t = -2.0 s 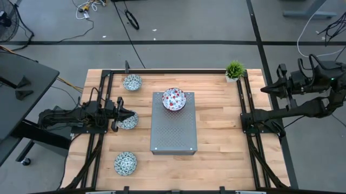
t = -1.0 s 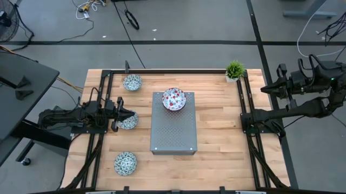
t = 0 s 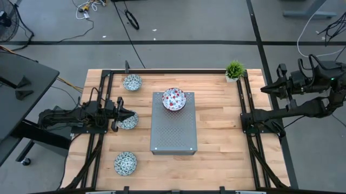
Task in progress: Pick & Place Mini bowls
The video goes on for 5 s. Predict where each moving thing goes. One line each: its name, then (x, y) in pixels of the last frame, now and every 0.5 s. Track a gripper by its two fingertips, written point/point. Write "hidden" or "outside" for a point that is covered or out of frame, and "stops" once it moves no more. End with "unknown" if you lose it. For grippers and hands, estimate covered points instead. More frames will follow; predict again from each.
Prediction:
robot's left gripper: (134, 113)/(134, 114) (134, 113)/(134, 114) (131, 111)/(131, 112) (115, 103)/(115, 103) (99, 91)/(99, 91) (94, 81)/(94, 81) (95, 70)/(95, 70) (102, 71)/(102, 71) (103, 65)/(103, 65) (110, 61)/(110, 61) (112, 58)/(112, 58)

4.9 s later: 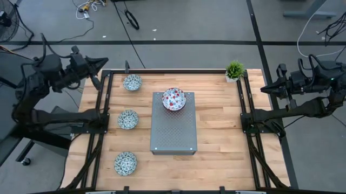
robot's left gripper: (110, 58)/(110, 58) (117, 56)/(117, 56) (118, 53)/(118, 54) (119, 61)/(120, 61) (124, 65)/(124, 65) (125, 66)/(125, 66) (125, 64)/(126, 65) (126, 63)/(127, 63) (126, 62)/(126, 62) (127, 64)/(129, 66) (130, 72)/(132, 77)

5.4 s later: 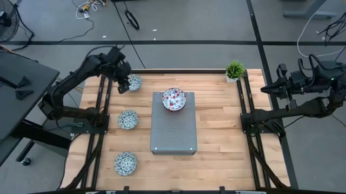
teal patterned mini bowl: (132, 82) (132, 82) (132, 82) (132, 82) (132, 82) (132, 82) (132, 82) (131, 81) (131, 79) (131, 74) (134, 69)
robot's left gripper: (130, 79)/(132, 84) (133, 83)/(135, 88) (134, 88)/(136, 92) (136, 88)/(139, 92) (135, 88)/(137, 92) (136, 89)/(137, 91) (136, 89)/(137, 90) (136, 89)/(136, 89) (135, 86)/(135, 87) (136, 82)/(136, 82) (138, 76)/(138, 76)

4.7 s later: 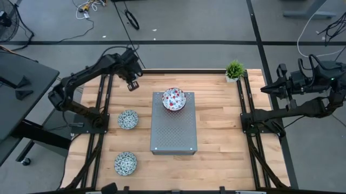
teal patterned mini bowl: (131, 72) (136, 67) (140, 63) (148, 70) (154, 87) (155, 108) (150, 126) (152, 139) (160, 144) (168, 138) (173, 132)
robot's left gripper: (136, 78)/(136, 79) (140, 74)/(140, 74) (141, 71)/(141, 72) (146, 79)/(146, 80) (149, 97)/(149, 98) (146, 119)/(146, 119) (139, 135)/(138, 135) (141, 147)/(141, 147) (148, 149)/(148, 150) (160, 143)/(159, 143) (163, 138)/(162, 138)

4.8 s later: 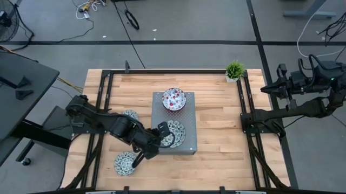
teal patterned mini bowl: (172, 134) (174, 130) (175, 128) (175, 127) (175, 126) (175, 126) (175, 125) (173, 119) (167, 116) (158, 114) (149, 113)
robot's left gripper: (162, 140)/(162, 140) (164, 136)/(164, 137) (166, 134)/(165, 135) (166, 133)/(166, 133) (165, 133)/(165, 133) (166, 133)/(166, 133) (166, 134)/(166, 134) (166, 125)/(166, 125) (161, 129)/(161, 129) (147, 124)/(147, 124) (141, 122)/(140, 122)

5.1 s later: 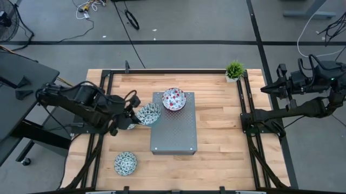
teal patterned mini bowl: (149, 115) (155, 121) (162, 128) (167, 133) (169, 132) stops
robot's left gripper: (141, 123)/(140, 124) (148, 131)/(148, 131) (154, 134)/(154, 134) (158, 137)/(157, 137) (160, 136)/(160, 136) (161, 134)/(159, 136) (162, 135)/(159, 136) (164, 131)/(158, 134) (159, 126)/(154, 130) (144, 119)/(140, 125) (130, 120)/(126, 127)

